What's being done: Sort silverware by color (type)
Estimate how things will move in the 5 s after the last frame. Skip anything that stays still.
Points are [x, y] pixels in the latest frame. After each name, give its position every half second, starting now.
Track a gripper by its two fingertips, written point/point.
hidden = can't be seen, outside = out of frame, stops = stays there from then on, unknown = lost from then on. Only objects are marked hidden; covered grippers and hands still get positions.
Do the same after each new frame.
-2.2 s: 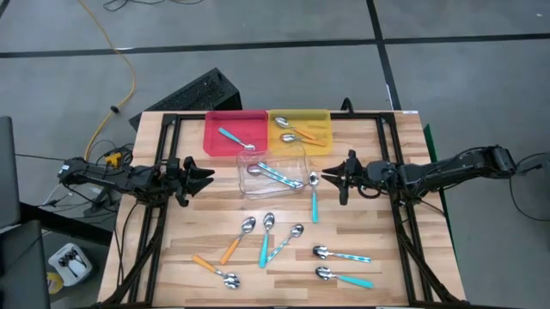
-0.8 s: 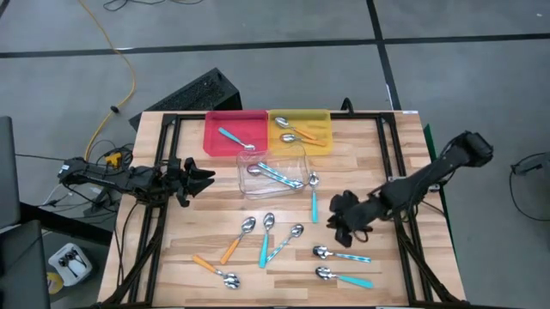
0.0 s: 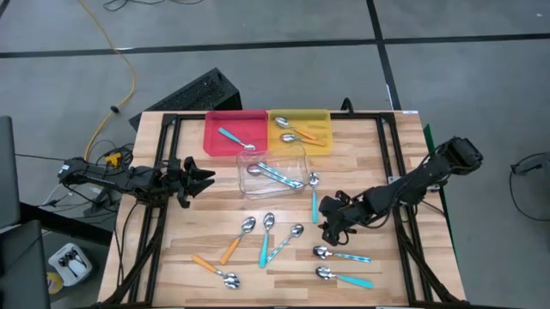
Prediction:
teal-handled spoon: [314, 197] [314, 197] [314, 197] [314, 197] [314, 197] [314, 197] [314, 197] [314, 198] [319, 199] [333, 193] [322, 162]
robot's left gripper: [215, 174]/[215, 181] [218, 187]/[216, 195] [217, 178]/[218, 185] stops
robot's right gripper: [318, 227]/[322, 217] [316, 225]/[320, 214] [315, 221]/[319, 210] [313, 207]/[319, 197] [312, 205]/[319, 196] [316, 196]/[324, 191] [311, 202]/[318, 197] [317, 200]/[320, 199] [322, 202]/[325, 201] [331, 193]/[334, 192] [320, 164]/[323, 162]

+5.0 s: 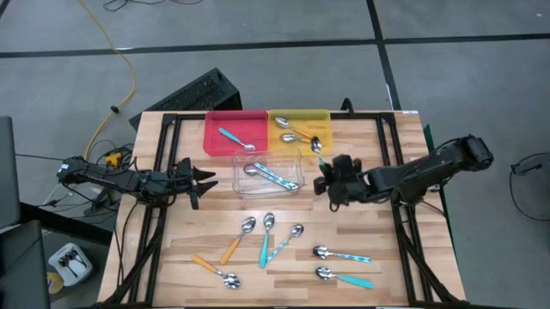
teal-handled spoon: [322, 162] [291, 127] [251, 109] [237, 114] [236, 120] [239, 123] [242, 124] [243, 124] stops
robot's right gripper: [320, 164]/[323, 162] [289, 127]/[291, 125] [250, 109]/[252, 106] [228, 121]/[229, 118] [237, 125]/[239, 123] [241, 130]/[242, 128] stops

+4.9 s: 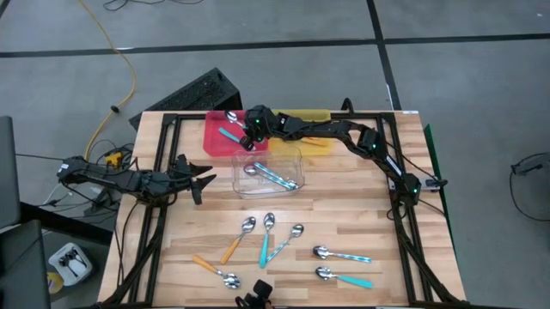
robot's right gripper: [244, 130]/[246, 127] [241, 131]/[245, 125] [240, 116]/[244, 110] [267, 130]/[270, 122] [302, 199]/[305, 190] [320, 246]/[324, 236] [329, 250]/[332, 241] [328, 237]/[330, 230] [326, 238]/[329, 231] [330, 242]/[335, 231] [336, 258]/[340, 247]

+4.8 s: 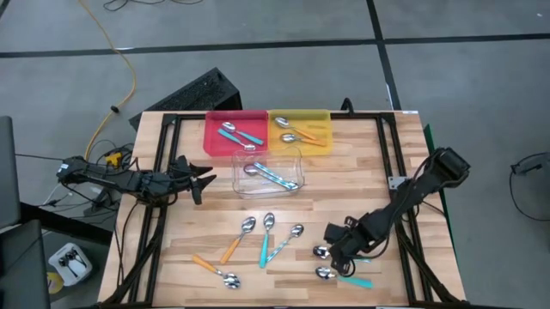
blue checkered spoon: [341, 255] [341, 255] [343, 249] [338, 246] [334, 243] [326, 236] [315, 223] [300, 200] [277, 165] [268, 170] [270, 177]
robot's right gripper: [334, 256]/[338, 245] [337, 258]/[341, 247] [340, 252]/[341, 248] [338, 248]/[338, 246] [330, 245]/[330, 243] [326, 238]/[327, 236] [317, 224]/[317, 222] [296, 199]/[296, 197] [269, 162]/[269, 159] [257, 170]/[257, 168] [263, 180]/[263, 178]

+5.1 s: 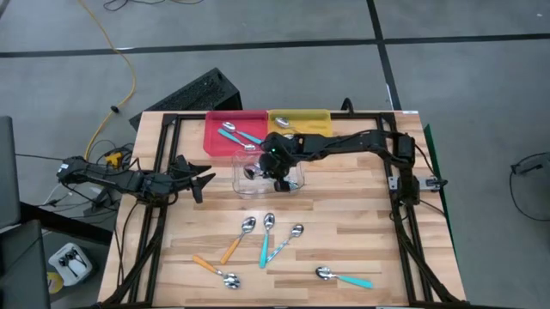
robot's right gripper: [263, 178]/[263, 176] [265, 175]/[265, 173] [264, 174]/[264, 172] [264, 174]/[264, 169] [263, 173]/[263, 166] [272, 171]/[272, 164] [298, 212]/[296, 203] [311, 256]/[312, 246] [319, 268]/[323, 259] [326, 274]/[330, 266] [333, 254]/[337, 245]

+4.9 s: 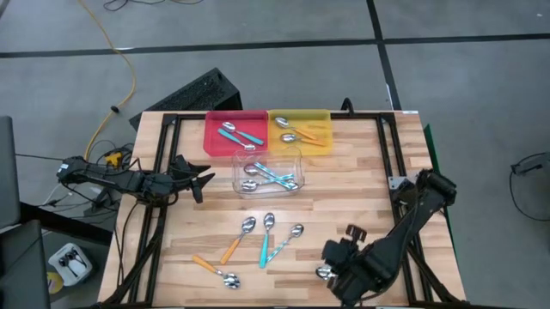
teal-handled spoon: [344, 278] [344, 278] [344, 278] [344, 278] [344, 278] [344, 278] [344, 276] [345, 274] [344, 268] [338, 252] [331, 236]
robot's right gripper: [333, 258]/[337, 249] [339, 250]/[342, 243] [343, 262]/[347, 255] [342, 268]/[346, 260] [338, 273]/[343, 261] [338, 279]/[342, 267] [340, 280]/[344, 268] [342, 267]/[343, 265] [336, 260]/[337, 258] [332, 246]/[332, 244] [326, 234]/[327, 232]

